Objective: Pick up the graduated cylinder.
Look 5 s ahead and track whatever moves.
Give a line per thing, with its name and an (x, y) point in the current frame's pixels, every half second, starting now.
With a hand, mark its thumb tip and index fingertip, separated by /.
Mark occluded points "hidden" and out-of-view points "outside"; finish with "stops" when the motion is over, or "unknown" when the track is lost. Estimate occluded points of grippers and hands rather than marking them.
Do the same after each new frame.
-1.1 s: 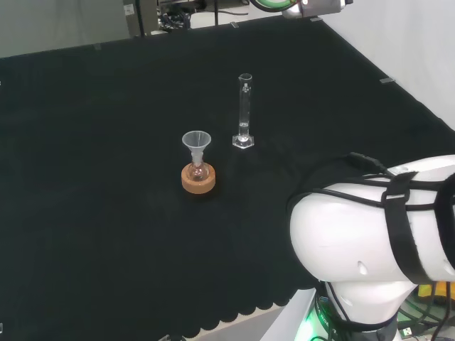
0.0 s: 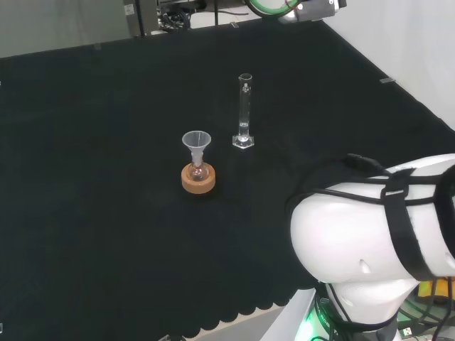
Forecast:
white and black robot hand: outside outside (246, 28)/(256, 6) (258, 45)/(266, 19) (275, 28)/(287, 8) (271, 44)/(281, 24) (261, 87)/(263, 58) (261, 101)/(260, 69) (250, 112)/(246, 83) (244, 116)/(241, 88) (239, 117)/(237, 90)

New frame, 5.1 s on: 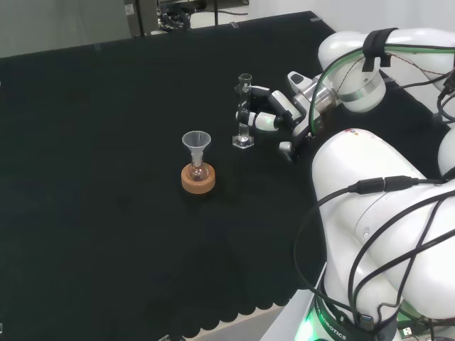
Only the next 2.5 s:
glass graduated cylinder: (244, 112) (244, 112) (245, 112) (248, 107) (254, 97) (261, 99)
white and black robot hand: (238, 117)/(236, 90) (237, 116)/(233, 95) (238, 116)/(236, 102) (240, 111)/(238, 100) (246, 102)/(243, 92) (253, 106)/(249, 95)

